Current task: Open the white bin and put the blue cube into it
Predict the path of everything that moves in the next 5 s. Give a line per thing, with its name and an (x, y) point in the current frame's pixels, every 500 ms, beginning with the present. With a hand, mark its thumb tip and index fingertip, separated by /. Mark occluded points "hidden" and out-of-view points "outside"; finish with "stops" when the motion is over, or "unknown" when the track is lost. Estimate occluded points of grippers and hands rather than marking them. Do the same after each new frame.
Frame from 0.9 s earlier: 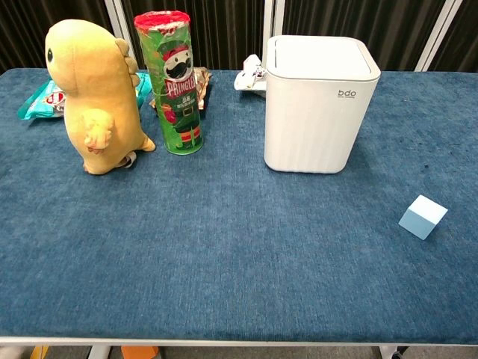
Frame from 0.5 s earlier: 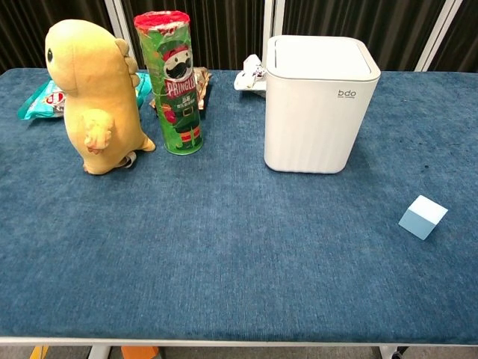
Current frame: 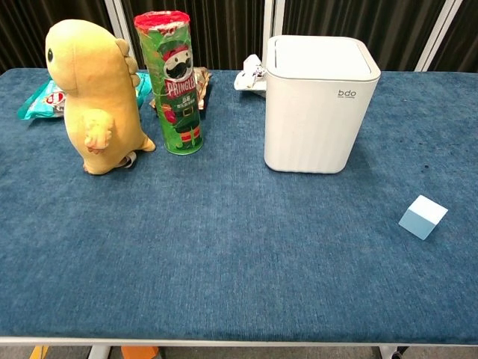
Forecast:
white bin with hinged lid: (317, 102) (317, 102) (317, 102) (317, 95) (316, 88) stops
light blue cube: (423, 217) (423, 217) (423, 217) (423, 217) (423, 217) (423, 217) (424, 217) (429, 220) (432, 104) (376, 5) hidden
five-fingered robot hand: outside (384, 116)/(357, 43) (348, 128)/(323, 65) (352, 114)/(327, 31) outside (477, 233)/(461, 174) (459, 239)/(431, 187) (440, 232)/(436, 203) (443, 120)/(443, 88) (382, 22)/(372, 0) (385, 16)/(358, 0)

